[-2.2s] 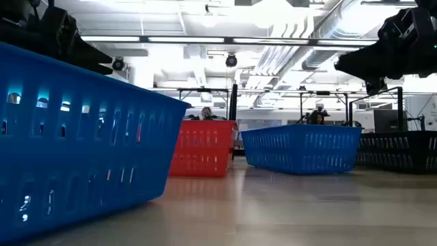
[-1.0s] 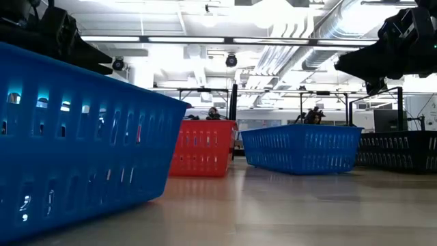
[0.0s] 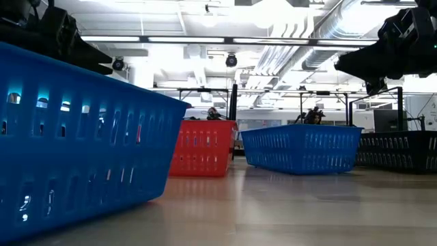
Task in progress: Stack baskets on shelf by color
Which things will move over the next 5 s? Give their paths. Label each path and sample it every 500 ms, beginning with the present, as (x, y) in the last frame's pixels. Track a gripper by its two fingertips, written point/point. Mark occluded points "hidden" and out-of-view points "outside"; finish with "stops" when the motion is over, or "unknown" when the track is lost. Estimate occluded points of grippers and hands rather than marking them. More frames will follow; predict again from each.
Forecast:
robot's right gripper: (338, 62)/(336, 67) (338, 62)/(336, 67) (338, 62)/(336, 67) (337, 61)/(335, 68) (336, 51)/(335, 58) (343, 12)/(340, 21) (358, 19)/(355, 27) (397, 41)/(385, 57) outside/(418, 80) outside outside

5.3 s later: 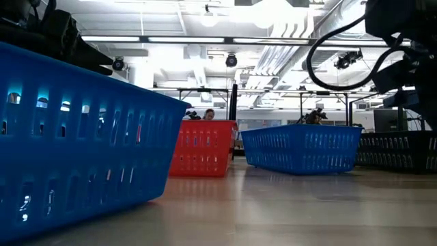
black plastic basket: (404, 151) (401, 135) (372, 102) (342, 68) (349, 61) (358, 85) (359, 108) (358, 118) (355, 125) (352, 126) (350, 129)
robot's right gripper: outside outside (386, 81)/(386, 81) (358, 69)/(358, 69) (364, 63)/(364, 63) (380, 87)/(380, 87) (381, 109)/(381, 109) (378, 116)/(378, 116) (378, 124)/(378, 124) (373, 124)/(373, 124) (375, 124)/(370, 123)

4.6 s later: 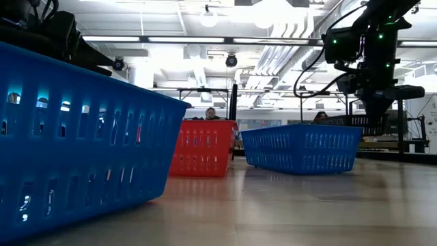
robot's left gripper: (112, 73)/(114, 64) (112, 73)/(114, 64) (112, 73)/(114, 64) (114, 38)/(114, 24) (121, 19)/(120, 5) (141, 33)/(143, 23) (150, 62)/(157, 53) (155, 88)/(166, 81) (154, 106)/(167, 101) (148, 123)/(163, 120) (149, 139)/(163, 136)
robot's right gripper: (373, 124)/(373, 124) (375, 124)/(370, 121) (369, 110)/(365, 108) (352, 87)/(352, 86) (329, 51)/(331, 53) (328, 44)/(330, 46) stops

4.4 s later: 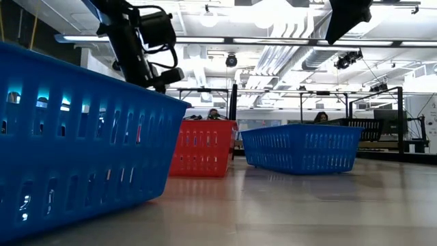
blue plastic basket: hidden hidden hidden hidden (181, 83) (191, 36) (190, 50) (189, 64) (189, 65) (188, 62) (187, 59)
robot's left gripper: (148, 121)/(163, 117) (149, 136)/(164, 133) (156, 141)/(159, 140) (161, 126)/(162, 126) (163, 87)/(163, 87) (176, 37)/(176, 37) (165, 47)/(165, 47) (168, 70)/(168, 70) (169, 71)/(169, 71) (171, 69)/(171, 69) (167, 69)/(167, 69)
robot's right gripper: (327, 41)/(329, 43) (327, 41)/(329, 43) (327, 42)/(329, 43) (323, 34)/(322, 37) (309, 13)/(307, 18) outside outside outside (211, 0)/(210, 6) (206, 10)/(204, 15) (225, 23)/(219, 24)

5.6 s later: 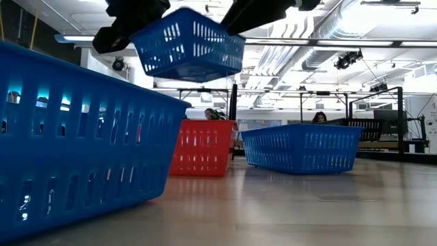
blue plastic basket: (188, 46) (192, 46) (199, 46) (222, 57) (244, 64) (265, 68) (274, 68) (291, 74) (295, 98) (301, 111) (306, 117)
robot's left gripper: (169, 62)/(169, 62) (171, 60)/(171, 60) (176, 60)/(179, 57) (181, 58)/(193, 44) (184, 64)/(197, 52) (186, 68)/(197, 59) (182, 58)/(190, 52) (175, 41)/(182, 35) stops
robot's right gripper: (228, 34)/(219, 34) (236, 44)/(232, 44) (237, 50)/(237, 50) (253, 60)/(253, 60) (272, 58)/(272, 58) (282, 54)/(282, 54) (276, 55)/(276, 55) (283, 63)/(283, 63) (284, 87)/(284, 87) (286, 103)/(286, 103) (291, 110)/(291, 110)

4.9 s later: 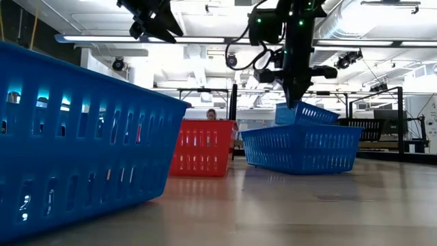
blue plastic basket: (306, 116) (307, 119) (309, 120) (310, 124) (307, 128) stops
robot's left gripper: (175, 41)/(181, 35) (175, 41)/(181, 36) (175, 41)/(181, 35) (175, 41)/(181, 36) (175, 41)/(181, 35) (166, 49)/(172, 45) (131, 57)/(133, 55) (108, 65)/(100, 63) (93, 96)/(83, 96) (88, 117)/(78, 119) (88, 133)/(80, 136)
robot's right gripper: (291, 108)/(291, 108) (290, 112)/(290, 112) (293, 114)/(293, 114) (290, 114)/(295, 114) (288, 114)/(293, 113) (284, 95)/(290, 95) (285, 68)/(291, 68) (280, 36)/(285, 37) (284, 29)/(287, 29) stops

